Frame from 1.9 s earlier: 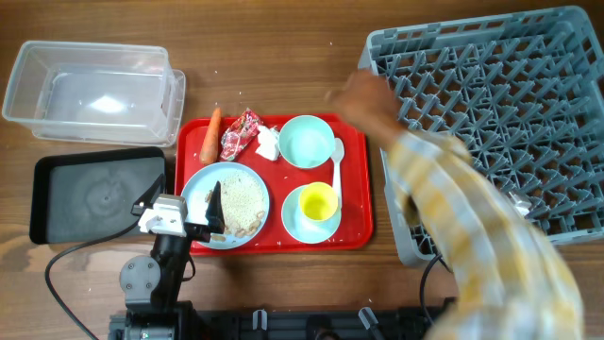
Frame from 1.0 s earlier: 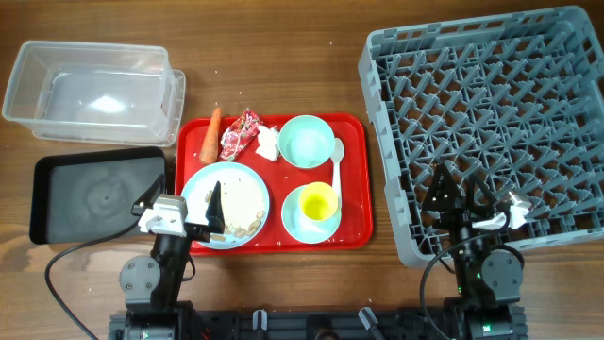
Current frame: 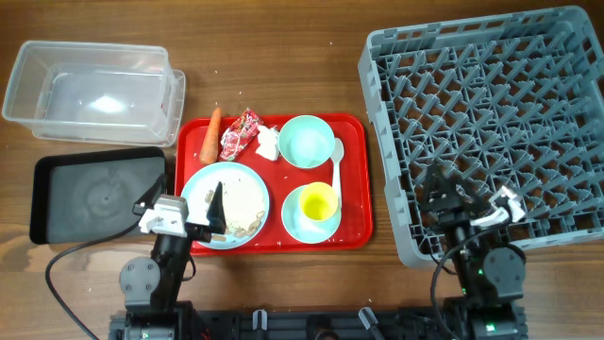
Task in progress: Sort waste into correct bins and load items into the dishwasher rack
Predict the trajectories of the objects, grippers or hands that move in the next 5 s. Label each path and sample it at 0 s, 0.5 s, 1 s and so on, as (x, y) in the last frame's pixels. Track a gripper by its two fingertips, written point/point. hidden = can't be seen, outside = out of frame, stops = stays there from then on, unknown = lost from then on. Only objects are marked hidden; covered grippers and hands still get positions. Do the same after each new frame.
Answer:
yellow cup: (318, 202) (318, 202) (318, 202) (310, 163) (302, 123) (301, 109) (314, 105) (378, 117) (442, 184) (432, 186) (428, 187)
robot's left gripper: (167, 174)/(218, 183) (186, 117)/(231, 118) (297, 192)/(330, 199) (301, 202)/(301, 202) (280, 113)/(280, 113) (287, 115)/(287, 115) (289, 112)/(289, 112) (261, 117)/(288, 97) (258, 121)/(286, 100) (143, 123)/(169, 87) (99, 139)/(132, 99)
robot's right gripper: (429, 168)/(452, 175) (381, 122)/(416, 133) (389, 127)/(428, 142) (389, 126)/(429, 141) (344, 134)/(359, 107) (303, 134)/(311, 106) (295, 133)/(307, 106) (400, 151)/(425, 148) (425, 190)/(457, 201) (333, 129)/(361, 123) (326, 143)/(334, 144)

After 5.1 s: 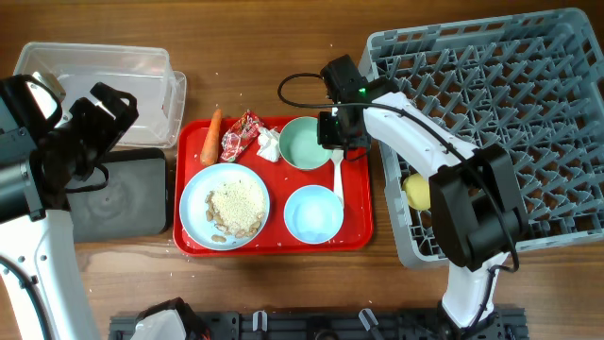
mint green bowl: (307, 143) (342, 101) (507, 80) (501, 79) (498, 78) (502, 75) (501, 74) (486, 87) (482, 84) (454, 99) (451, 103)
robot's right gripper: (327, 144)/(335, 144) (380, 99)/(380, 100) (520, 88)/(520, 88) (511, 84)/(511, 84) (516, 83)/(516, 83) (516, 83)/(517, 83) (516, 77)/(517, 77) (500, 87)/(501, 87) (503, 77)/(503, 77) (345, 120)/(372, 112) (330, 219)/(346, 213)

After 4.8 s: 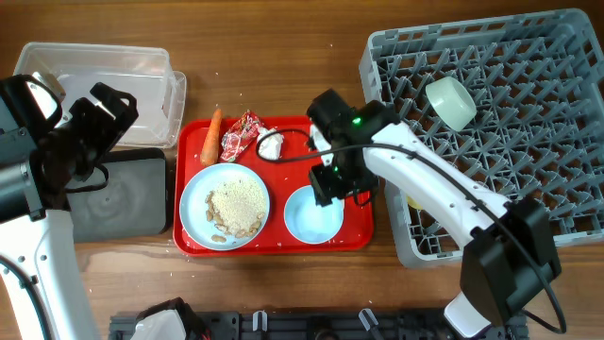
light blue bowl: (312, 214) (315, 193) hidden (523, 75) (534, 77) (535, 80) hidden (516, 78) (558, 64) (573, 65) (558, 78)
robot's right gripper: (320, 205)/(343, 196) (338, 204)/(339, 203) (569, 55)/(570, 55) (548, 68)/(548, 68) (551, 66)/(552, 66) (541, 71)/(543, 71) (537, 40)/(558, 41) (536, 80)/(549, 96) (532, 108)/(532, 109) outside (572, 77)/(572, 77)

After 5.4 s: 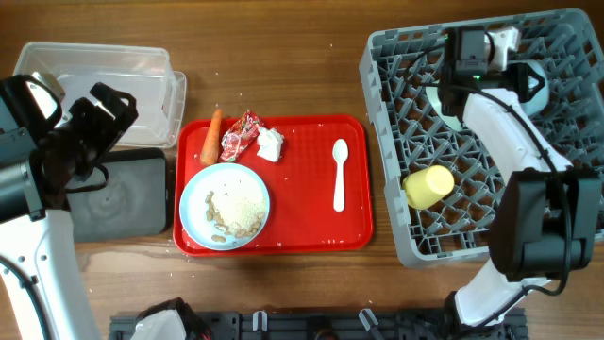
light blue bowl: (527, 87) (501, 103) stops
white plastic spoon: (340, 174) (340, 174) (337, 175) (359, 148) (380, 122) (389, 111) stops
crumpled white tissue: (269, 144) (269, 144) (269, 144) (269, 144) (269, 144) (269, 144) (269, 144) (269, 144) (268, 146) (243, 137) (202, 121)
robot's left gripper: (98, 139)/(131, 99) (98, 139)/(131, 99) (98, 139)/(131, 99) (98, 139)/(131, 99) (98, 139)/(131, 99) (98, 139)/(131, 99) (98, 139)/(132, 99) (97, 111)/(124, 68) (245, 137)/(279, 130) (242, 107)/(245, 106) (102, 66)/(142, 36)
robot's right gripper: (525, 85)/(544, 81) (342, 130)/(369, 125) (337, 189)/(340, 189) (412, 94)/(416, 93) (379, 106)/(427, 87) (409, 164)/(466, 129) (386, 196)/(433, 171) stops

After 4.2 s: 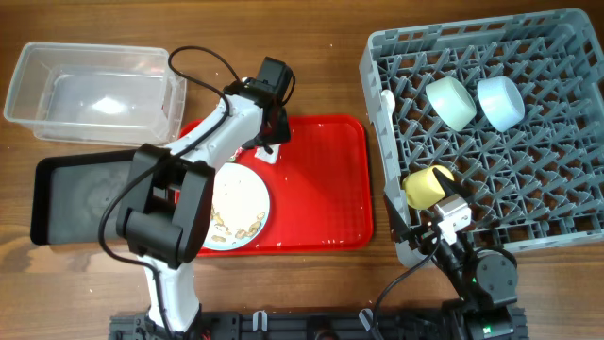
crumpled white tissue: (268, 147) (226, 131) (185, 114) (143, 97) (143, 97) hidden hidden hidden (152, 101) stops
red snack wrapper: (241, 134) (240, 136) (239, 137) (238, 139) (154, 107) (142, 119) (156, 127) (145, 126) (135, 125) stops
orange carrot: hidden hidden hidden hidden (211, 137) (220, 137) (227, 137) (227, 137) (225, 132) (185, 156) (126, 204)
light blue plate: (225, 206) (225, 206) (225, 206) (225, 206) (225, 206) (234, 207) stops
rice and peanut scraps: (235, 210) (235, 210) (235, 210) (235, 210) (235, 210) (245, 211) stops
red tray: (274, 184) (274, 184) (274, 184) (274, 184) (274, 184) (284, 189) stops
clear plastic bin: (94, 93) (94, 93) (94, 93) (94, 93) (94, 93) (113, 96) (118, 100) (108, 100) (100, 99) stops
robot's left gripper: (257, 139)/(279, 135) (144, 64)/(144, 64) (138, 89)/(177, 67) (232, 132)/(269, 138) (183, 75)/(183, 75) (180, 115)/(211, 103) (181, 112)/(220, 103) (195, 118)/(197, 118) (222, 138)/(250, 138) (184, 127)/(194, 123) (123, 222)/(129, 194)

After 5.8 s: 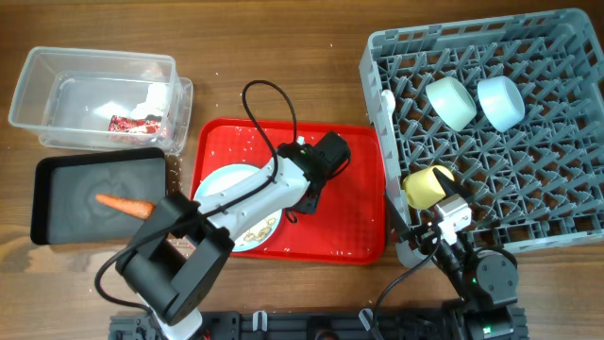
crumpled white tissue: (152, 101) (152, 101) (152, 101) hidden (121, 96) stops
red snack wrapper: (135, 125) (135, 125) (130, 124) (108, 122) (102, 119) stops
light blue plate: (237, 207) (242, 188) (214, 154) (154, 163) (155, 152) (217, 139) (278, 125) (357, 100) (421, 89) (437, 102) (437, 102)
rice and peanut scraps: (247, 212) (248, 193) (206, 165) (141, 188) (125, 197) stops
clear plastic bin: (100, 99) (100, 99) (97, 98) (82, 92) (77, 88) stops
robot's left gripper: (280, 196)/(295, 201) (280, 198)/(280, 198) (255, 147)/(256, 147) (160, 127)/(160, 126) (118, 135)/(118, 135) (120, 140)/(120, 140) (278, 158)/(278, 158) (398, 44)/(398, 44) (410, 62)/(413, 60) (340, 68)/(350, 65) (303, 60)/(330, 61)

